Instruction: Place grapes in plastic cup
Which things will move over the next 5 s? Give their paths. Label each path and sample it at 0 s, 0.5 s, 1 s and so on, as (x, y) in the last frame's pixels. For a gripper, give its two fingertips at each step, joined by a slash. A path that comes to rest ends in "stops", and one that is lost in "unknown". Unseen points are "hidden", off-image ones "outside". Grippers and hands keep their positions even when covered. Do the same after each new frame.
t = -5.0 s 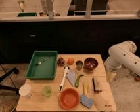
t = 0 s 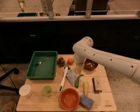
robot's right gripper: (78, 74)/(74, 60) (76, 73)/(72, 59) (73, 72)/(70, 59) (71, 71)/(68, 58) (69, 70)/(66, 57) (67, 70)/(64, 57) (66, 68)/(64, 57) (66, 68)/(63, 56) (66, 67)/(63, 56) (66, 68)/(63, 57) (66, 68)/(63, 58)

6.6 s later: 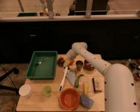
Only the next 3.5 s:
robot's right gripper: (64, 66)/(66, 55) (64, 66)/(67, 55) (63, 65)/(65, 56) (61, 66)/(63, 57) (61, 66)/(63, 58) (62, 64)/(62, 61) (62, 61)/(63, 60) (63, 59)/(63, 58)

